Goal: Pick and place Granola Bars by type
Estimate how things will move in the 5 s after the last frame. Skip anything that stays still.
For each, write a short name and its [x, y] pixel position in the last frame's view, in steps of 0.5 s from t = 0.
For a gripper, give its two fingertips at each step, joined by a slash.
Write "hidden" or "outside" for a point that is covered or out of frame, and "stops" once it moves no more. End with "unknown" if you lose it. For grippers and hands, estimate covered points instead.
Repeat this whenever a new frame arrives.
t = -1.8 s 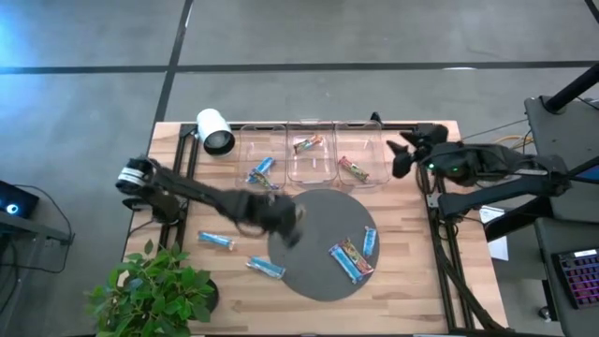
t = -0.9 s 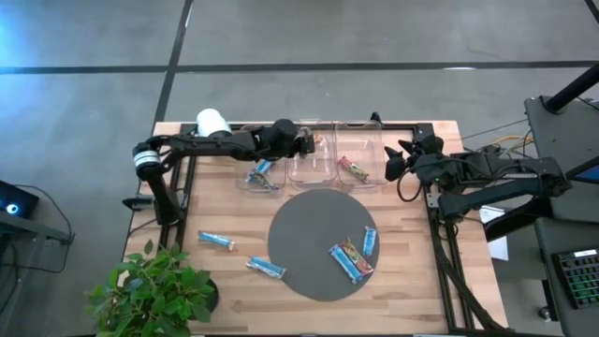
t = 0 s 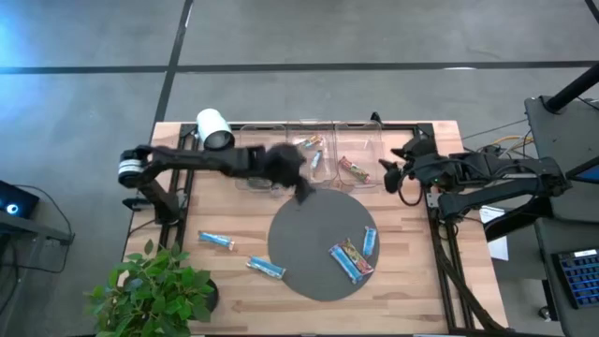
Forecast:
blue and brown granola bar: [370, 242] [370, 242] [370, 242] [370, 242] [370, 242] [370, 242] [366, 242] [364, 242] [361, 234] [357, 216] [353, 198]
robot's left gripper: [307, 179]/[315, 188] [270, 237]/[272, 252] [262, 249]/[261, 265] [260, 243]/[263, 258] [247, 230]/[249, 245] [237, 216]/[237, 231] [238, 212]/[240, 226] stops
robot's right gripper: [380, 160]/[390, 152] [356, 191]/[362, 179] [363, 217]/[366, 204] [371, 241]/[380, 233] [365, 243]/[377, 240] [359, 244]/[372, 245] [358, 246]/[371, 247] [360, 242]/[373, 244] [358, 242]/[371, 244] [369, 240]/[374, 240] [349, 205]/[352, 205]

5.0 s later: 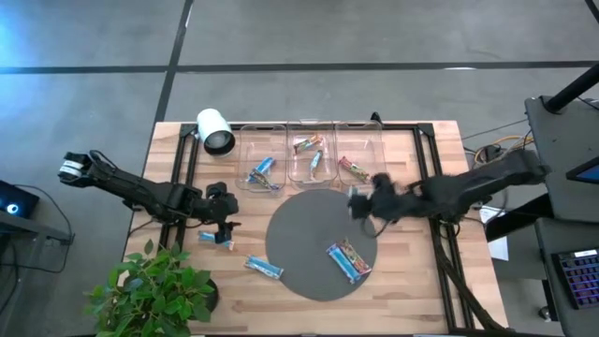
blue and brown granola bar: [353, 198] [349, 187] [346, 176] [343, 166] stops
red and brown granola bar: [354, 256] [354, 256] [354, 256] [354, 256] [354, 256] [354, 256] [354, 256] [354, 256] [354, 256] [353, 254] [351, 242]
robot's left gripper: [239, 208]/[241, 223] [240, 208]/[242, 222] [239, 207]/[243, 220] [239, 207]/[243, 220] [240, 207]/[244, 220] [242, 209]/[245, 223] [237, 217]/[238, 231] [238, 226]/[241, 239] [255, 229]/[252, 244] stops
robot's right gripper: [349, 205]/[352, 205] [376, 150]/[377, 151] [361, 156]/[365, 156] [361, 152]/[373, 148] [365, 213]/[374, 205] [350, 250]/[360, 245] [346, 253]/[356, 245] [358, 239]/[367, 230] [360, 249]/[366, 238] [350, 261]/[358, 252] [354, 246]/[362, 241]

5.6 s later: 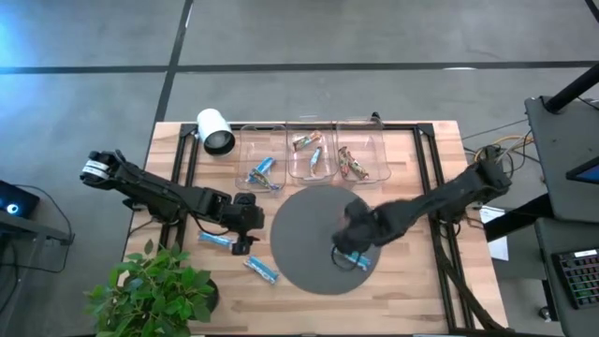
red and brown granola bar: [347, 227] [352, 203] [356, 178] [360, 153] stops
robot's left gripper: [261, 224]/[260, 239] [270, 224]/[273, 238] [271, 220]/[277, 232] [272, 217]/[277, 230] [264, 220]/[267, 234] [247, 201]/[252, 213] stops
robot's right gripper: [349, 231]/[353, 229] [364, 146]/[369, 146] [352, 143]/[363, 141] [343, 231]/[347, 221] [347, 265]/[351, 253] [347, 265]/[352, 254] [345, 260]/[350, 251] [345, 249]/[345, 249] [344, 248]/[346, 244] [344, 261]/[347, 245] [344, 258]/[351, 246]

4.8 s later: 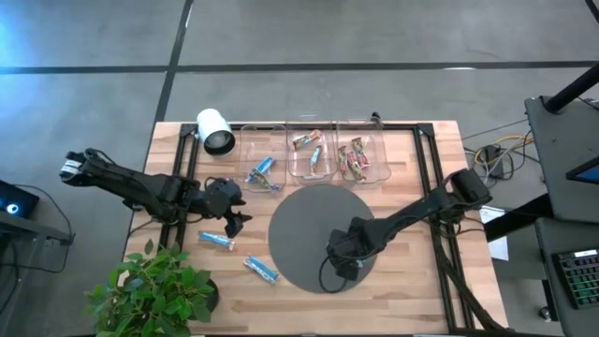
light blue granola bar: [216, 241] [216, 241] [216, 241] [216, 241] [216, 241] [216, 241] [216, 241] hidden hidden hidden [246, 233]
long blue granola bar: hidden hidden [311, 209] [288, 185] [264, 162] [262, 168] stops
robot's left gripper: [246, 204]/[252, 216] [247, 205]/[252, 218] [247, 206]/[252, 219] [244, 218]/[248, 232] [241, 220]/[244, 233] [228, 232]/[228, 247] [225, 234]/[221, 250] [224, 233]/[220, 248] [225, 236]/[223, 250] [226, 241]/[225, 248] [247, 237]/[247, 244]
robot's right gripper: [344, 260]/[348, 244] [346, 256]/[349, 250] [326, 232]/[328, 230] [272, 155]/[274, 155] [262, 157]/[271, 153] [299, 190]/[304, 176] [315, 212]/[320, 199] [313, 209]/[319, 195] [314, 205]/[320, 192] [325, 166]/[336, 156] [348, 137]/[362, 131]

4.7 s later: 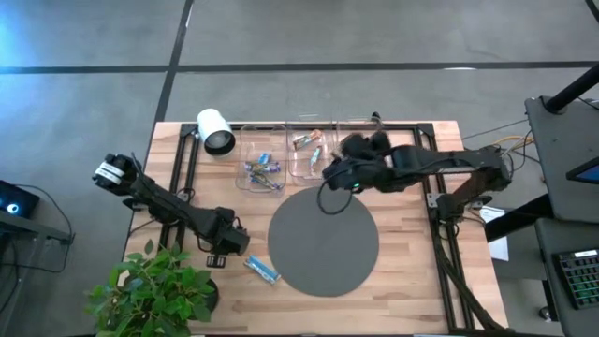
light blue granola bar: hidden [258, 214] [309, 138] [314, 145] [307, 151] stops
robot's left gripper: [228, 241]/[227, 248] [269, 220]/[270, 226] [309, 122]/[312, 121] [307, 132]/[313, 134] [307, 153]/[311, 159] [279, 209]/[276, 218] [256, 239]/[250, 248] [257, 247]/[253, 256] [260, 246]/[256, 255] [261, 252]/[255, 261] [261, 259]/[256, 269]
robot's right gripper: [333, 155]/[346, 146] [352, 134]/[366, 128] [367, 122]/[382, 120] [369, 123]/[384, 120] [370, 123]/[385, 119] [355, 148]/[368, 139] [342, 165]/[354, 156] [336, 172]/[348, 163] [335, 176]/[346, 166] [334, 193]/[345, 182] [332, 204]/[343, 194]

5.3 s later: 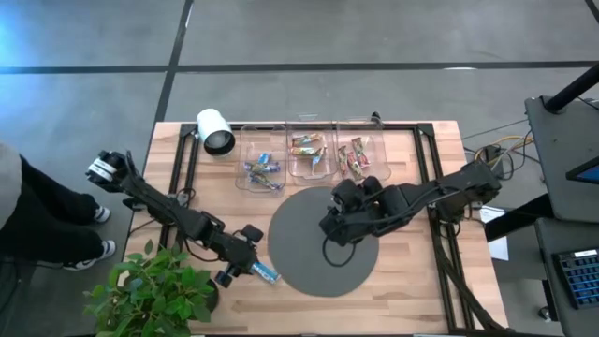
light blue granola bar: [261, 270] [261, 270] [261, 270] [261, 270] [261, 270] [262, 264] [269, 236] [286, 182] [300, 139] [306, 139] [308, 143]
robot's left gripper: [259, 266]/[253, 275] [261, 266]/[256, 275] [264, 262]/[259, 273] [265, 264]/[259, 277] [263, 263]/[256, 275] [262, 263]/[259, 271] [266, 246]/[264, 253] [292, 186]/[289, 186] [299, 144]/[301, 142] [302, 144]/[307, 144] [303, 143]/[311, 144]
robot's right gripper: [330, 206]/[342, 196] [330, 207]/[341, 197] [331, 206]/[342, 195] [331, 205]/[342, 195] [331, 205]/[342, 195] [333, 197]/[344, 187] [342, 175]/[355, 167] [344, 165]/[358, 160] [347, 161]/[361, 156] [350, 160]/[364, 155] [351, 158]/[366, 153]

